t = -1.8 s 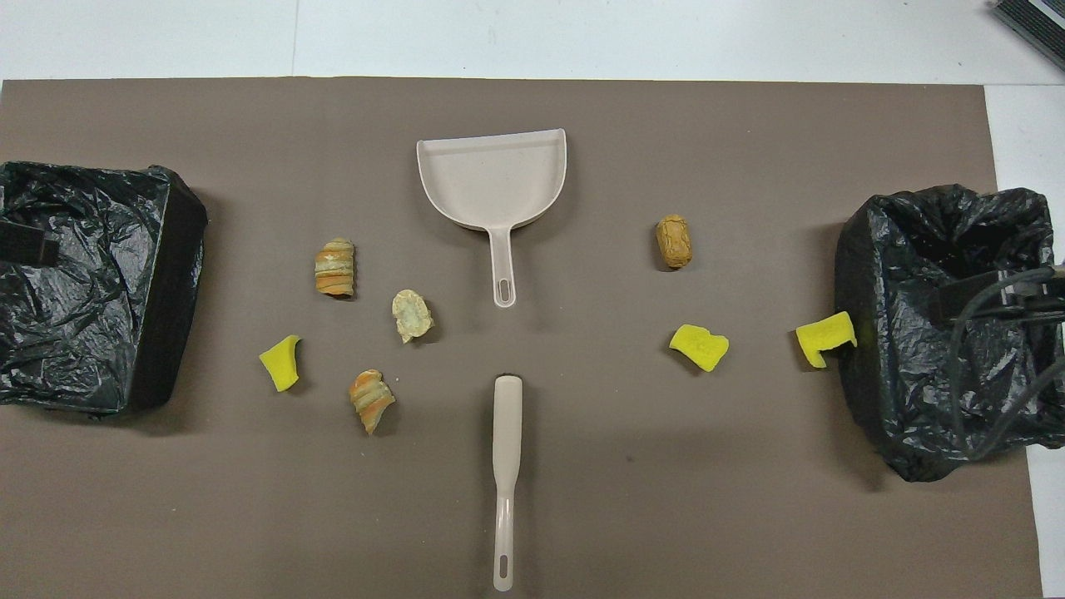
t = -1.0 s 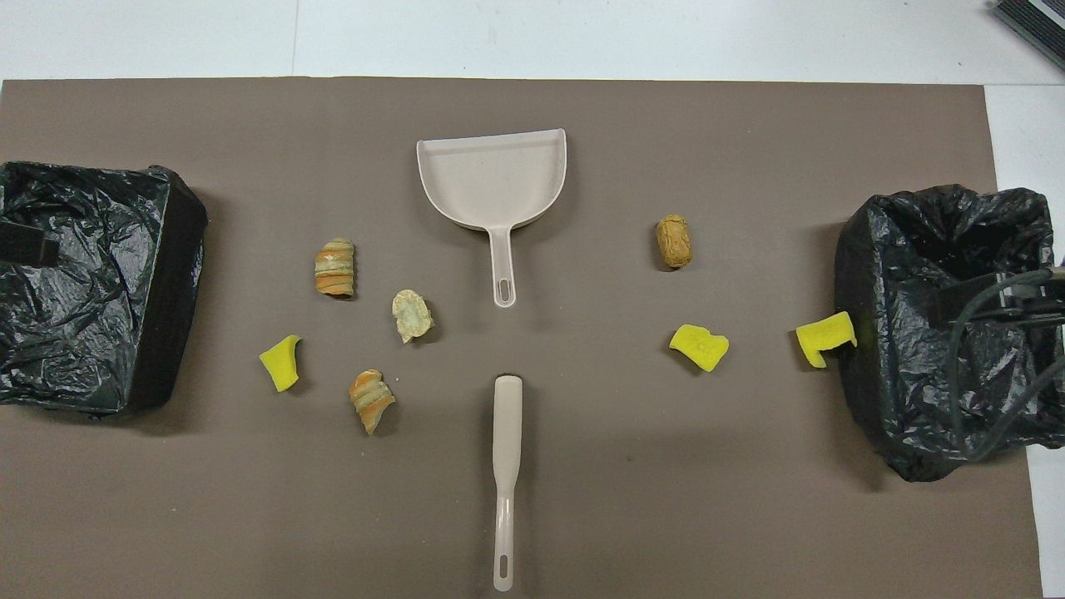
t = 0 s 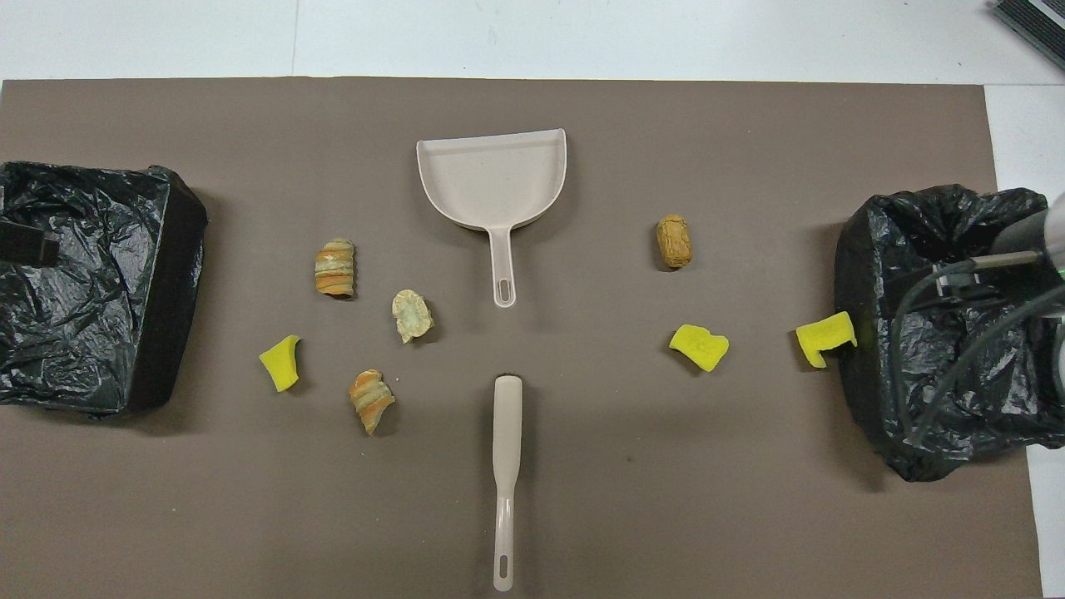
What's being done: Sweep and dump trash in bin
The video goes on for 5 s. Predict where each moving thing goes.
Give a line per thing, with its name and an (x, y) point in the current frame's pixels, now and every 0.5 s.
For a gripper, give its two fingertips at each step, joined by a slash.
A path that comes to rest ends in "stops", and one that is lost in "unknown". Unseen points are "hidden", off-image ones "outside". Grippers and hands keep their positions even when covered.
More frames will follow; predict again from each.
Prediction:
beige dustpan: (493, 193) (493, 193) (493, 193) (493, 193) (493, 193) (493, 193) (493, 193) (496, 193) (503, 182) (515, 164) (536, 189)
beige hand brush: (506, 478) (506, 478) (506, 478) (506, 478) (506, 478) (506, 478) (506, 478) (507, 478) (500, 473) (451, 443) (345, 383)
robot's left gripper: (42, 252)/outside (42, 252)/outside (43, 253)/outside (118, 298)/(14, 277) (338, 478)/(248, 454) (451, 536)/(376, 519) (527, 543)/(461, 533) (533, 525)/(478, 518) (515, 512)/(498, 510) (473, 482)/(454, 480) (351, 411)/(331, 413)
robot's right gripper: (974, 301)/(887, 308) (865, 277)/(786, 283) (763, 270)/(687, 270) (671, 275)/(599, 269) (601, 297)/(531, 286) (558, 296)/(494, 287) (535, 276)/(482, 271) (524, 276)/(488, 274) (521, 269)/(500, 270) (555, 233)/(534, 239) (623, 248)/(604, 262)

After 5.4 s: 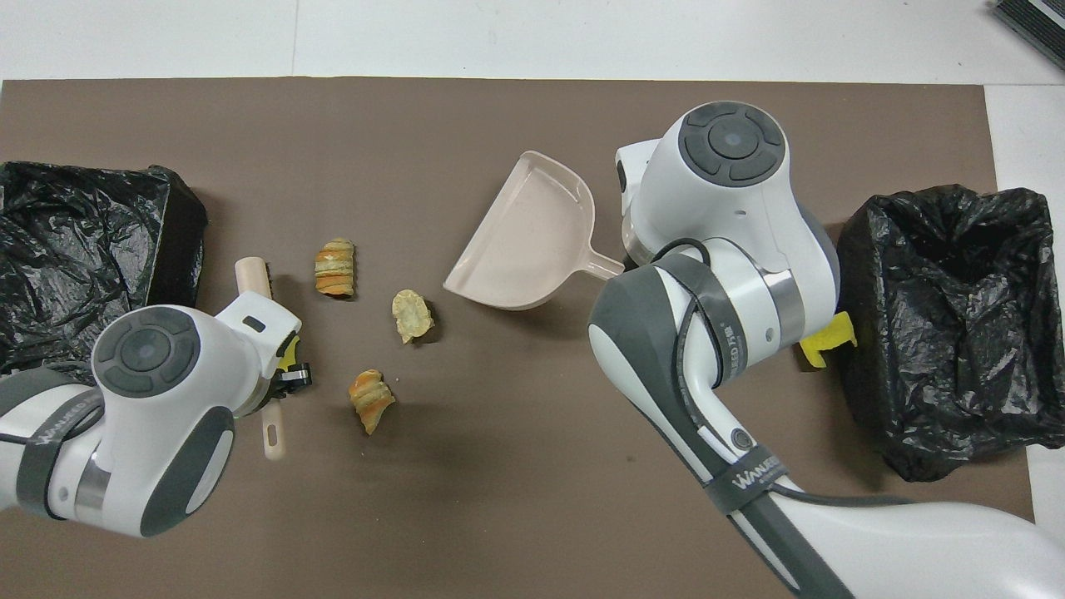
beige dustpan: (538, 240) (536, 307) (531, 336) (521, 341) stops
beige hand brush: (261, 354) (245, 376) (297, 389) (387, 382) (463, 380) (428, 403) (404, 428) (435, 426) (453, 374) (350, 291) (292, 279)
small pale croissant piece: (411, 314) (411, 314) (411, 314) (440, 317) (522, 326) (543, 328) stops
pointed croissant piece: (371, 399) (371, 399) (387, 401) (406, 403) hidden (434, 409) (438, 407) (457, 400) (501, 385) stops
yellow sponge scrap: (281, 361) (282, 368) (325, 380) (409, 381) (501, 366) (523, 359) stops
robot's left gripper: (278, 388)/(258, 393) (254, 414)/(234, 419) (317, 428)/(299, 434) (402, 402)/(384, 406) (481, 420)/(464, 420) (440, 436)/(421, 439) (395, 489)/(377, 496) (464, 456)/(449, 464) (495, 415)/(478, 420) (361, 328)/(343, 329) (285, 304)/(266, 303)
robot's right gripper: (638, 272)/(626, 291) (648, 307)/(645, 330) (625, 315)/(627, 337) stops

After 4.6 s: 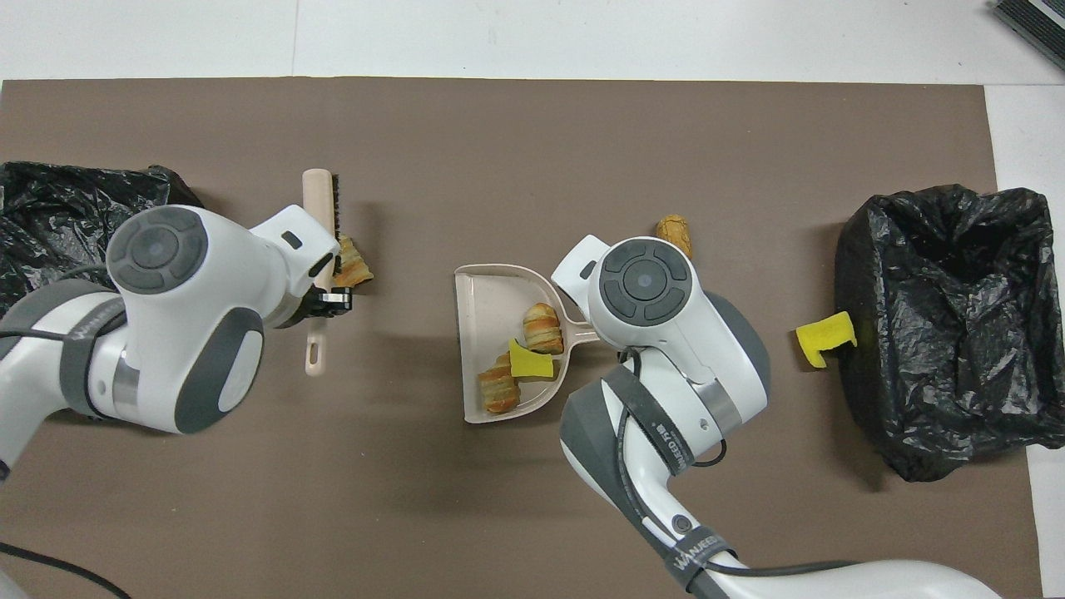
beige dustpan: (521, 341) (521, 341) (521, 341) (521, 341) (521, 341) (527, 336) (550, 312) (554, 313) (597, 304) (685, 284) (780, 269)
beige hand brush: (316, 268) (284, 282) (373, 342) (434, 383) (434, 395) (427, 430) (468, 504) (493, 533) stops
striped croissant piece: (346, 263) (346, 263) (430, 307) (482, 335) (490, 341) (493, 336) (512, 312) (517, 314) (559, 307) (638, 285) (724, 269)
small pale croissant piece: (543, 328) (543, 328) (543, 328) (543, 328) (543, 328) (548, 323) (568, 302) (574, 301) (617, 293) (703, 279) (796, 269)
pointed croissant piece: (498, 386) (498, 386) (498, 386) (499, 387) (501, 388) (505, 383) (523, 362) (530, 364) (573, 355) (647, 338) (730, 325)
yellow sponge scrap: (531, 361) (531, 361) (531, 361) (533, 364) (536, 366) (541, 361) (560, 339) (567, 339) (611, 332) (694, 318) (784, 310)
robot's left gripper: (329, 309)/(310, 309) (286, 319)/(268, 317) (368, 378)/(351, 376) (463, 432)/(445, 431) (434, 420)/(416, 420) (431, 456)/(412, 458) (477, 543)/(458, 545) (507, 582)/(488, 584) (513, 580)/(478, 584) (503, 492)/(435, 488) (362, 346)/(280, 330)
robot's right gripper: (622, 316)/(624, 338) (622, 316)/(623, 338) (622, 316)/(623, 338) (622, 317)/(624, 338) (622, 317)/(624, 338) (625, 315)/(627, 337) (648, 290)/(649, 312) (656, 285)/(657, 307) (700, 276)/(702, 298) (786, 254)/(788, 279) (932, 263)/(931, 289)

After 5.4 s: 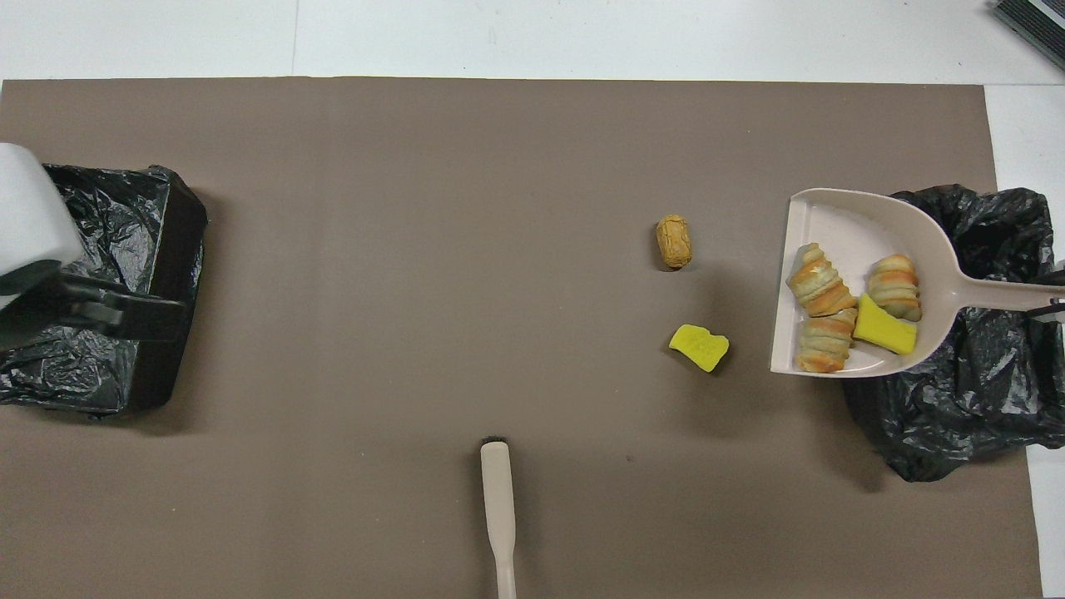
beige dustpan: (884, 285) (984, 312) (1051, 320) (1063, 332) (1063, 328) (1063, 315) (1003, 293) (888, 253) (756, 216) (639, 214) (527, 222)
striped croissant piece: (820, 281) (918, 307) (956, 321) (923, 339) (922, 338) (922, 338) hidden (922, 338) hidden hidden (922, 338)
small pale croissant piece: (895, 286) (997, 314) (1045, 315) (1010, 321) (977, 324) (977, 324) hidden (977, 324) hidden hidden (977, 324)
pointed croissant piece: (825, 339) (921, 362) (971, 367) (956, 372) (955, 373) (955, 373) (955, 373) (955, 373) hidden hidden (955, 373)
yellow sponge scrap: (884, 328) (986, 354) (1037, 356) (1021, 362) (1003, 363) hidden (1015, 368) (1015, 368) hidden hidden (1015, 368)
robot's left gripper: (167, 312)/(60, 284) (119, 275)/(9, 246) (87, 295)/outside (77, 297)/outside stops
robot's right gripper: (1037, 287)/(1037, 314) outside outside outside outside outside outside (1031, 296)/(1011, 320) (848, 281)/(823, 294) (657, 272)/(633, 276) (540, 286)/(517, 286)

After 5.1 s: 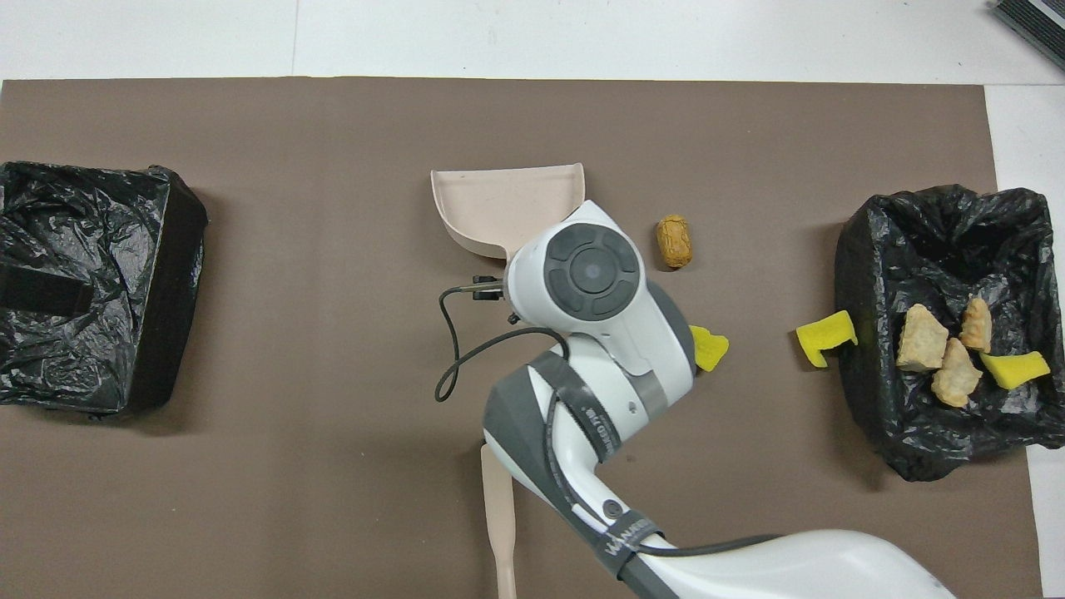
beige dustpan: (513, 223) (490, 213) stops
beige hand brush: (501, 534) (501, 534) (501, 534) (501, 534) (501, 534) (501, 534) (501, 534) (501, 534) (501, 534) (518, 522) (540, 507)
robot's right gripper: (528, 291)/(506, 291) (515, 294)/(468, 292) (556, 335)/(485, 334) (583, 426)/(507, 430) (567, 509)/(493, 519) (546, 589)/outside (541, 585)/(474, 594) (524, 584)/(476, 591) (520, 589)/(486, 591) (511, 592)/(493, 591) (540, 568)/(521, 565)

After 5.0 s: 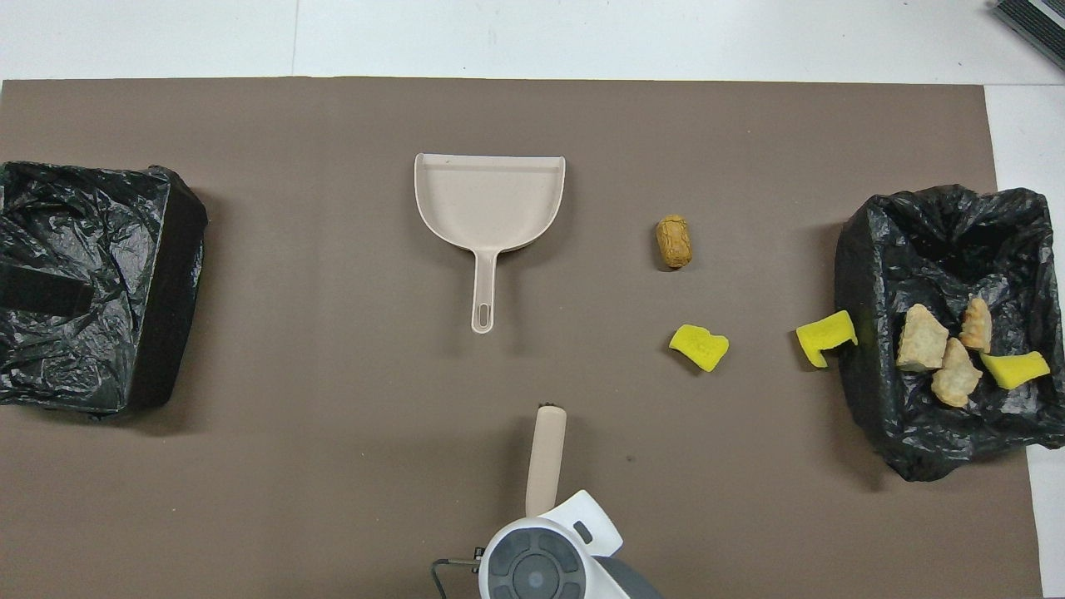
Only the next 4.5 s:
beige hand brush: (539, 507) (593, 457) (654, 408) (730, 380) (796, 379) (800, 381) (725, 372) (728, 359) (775, 347) (780, 373)
notched yellow sponge scrap: (825, 336) (825, 336) (825, 336) hidden hidden (806, 333) (755, 329) (737, 328) stops
robot's left gripper: (77, 298)/outside (77, 298)/outside (77, 298)/outside (77, 298)/outside (77, 298)/outside (77, 298)/outside (77, 298)/outside (171, 341)/(64, 311) (440, 347)/(358, 330) (520, 314)/(457, 307)
robot's right gripper: (539, 568)/(521, 566) (597, 510)/(578, 507) (658, 452)/(639, 450) (724, 428)/(705, 426) (809, 435)/(789, 432) (816, 428)/(797, 424) (725, 423)/(707, 420) (701, 399)/(682, 397) (785, 399)/(765, 397) (793, 431)/(775, 430)

